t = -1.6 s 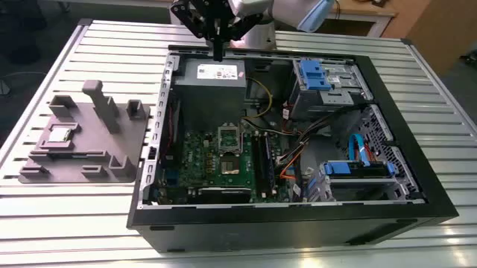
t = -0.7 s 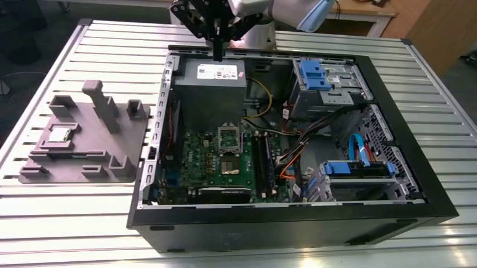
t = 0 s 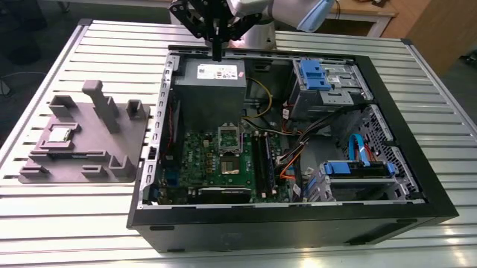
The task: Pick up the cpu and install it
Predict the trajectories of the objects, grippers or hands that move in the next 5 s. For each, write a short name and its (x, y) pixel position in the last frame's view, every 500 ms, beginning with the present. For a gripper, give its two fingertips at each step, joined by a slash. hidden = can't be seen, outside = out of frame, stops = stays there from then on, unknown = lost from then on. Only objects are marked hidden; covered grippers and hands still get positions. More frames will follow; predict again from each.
gripper: (218, 61)/(218, 60) (217, 60)/(217, 60) (216, 60)/(216, 60) (216, 60)/(215, 60) (215, 60)/(215, 60) (214, 60)/(214, 60) (214, 60)/(214, 60) (213, 60)/(213, 60) (212, 60)/(212, 60) (209, 60)/(209, 60) (205, 60)/(205, 60)

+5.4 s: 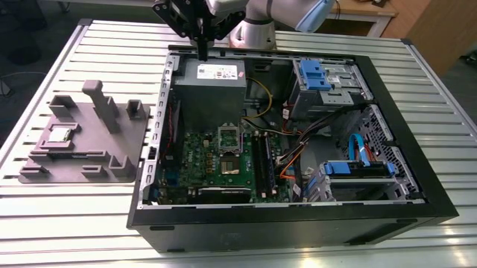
gripper: (205, 60)/(205, 60) (204, 60)/(204, 60) (203, 60)/(203, 60) (202, 60)/(202, 60) (202, 60)/(201, 60) (201, 60)/(201, 60) (200, 60)/(200, 60) (198, 60)/(198, 60) (194, 60)/(194, 60) stops

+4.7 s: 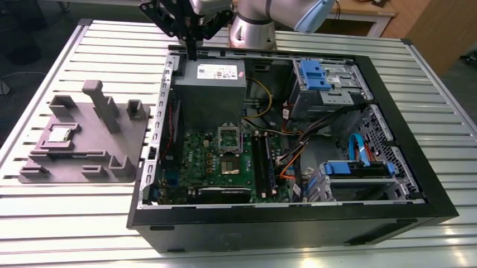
gripper: (194, 60)/(194, 60) (189, 60)/(188, 60) (188, 60)/(188, 60) (186, 60)/(186, 60) (185, 60)/(185, 60) (183, 60)/(183, 60) stops

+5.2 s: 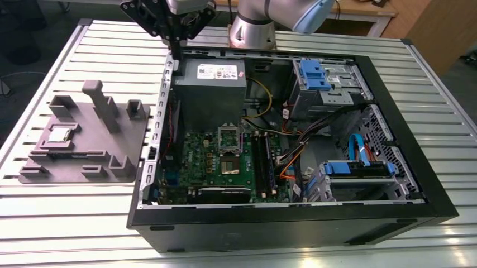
gripper: (179, 60)/(179, 60) (178, 61)/(178, 61) (178, 61)/(177, 61) (177, 61)/(177, 61) (176, 61)/(176, 61) (169, 61)/(169, 61) (168, 61)/(168, 61) stops

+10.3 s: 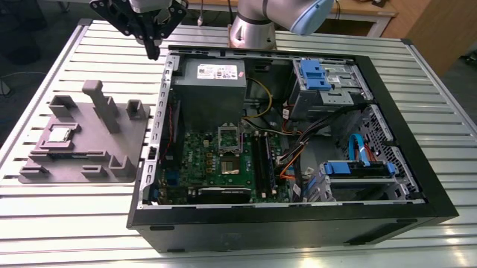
gripper: (156, 61)/(156, 61) (153, 61)/(153, 61) (152, 61)/(152, 61) (150, 61)/(150, 61) (149, 61)/(149, 61) (148, 61)/(148, 61) (147, 61)/(147, 61) (146, 61)/(146, 61) stops

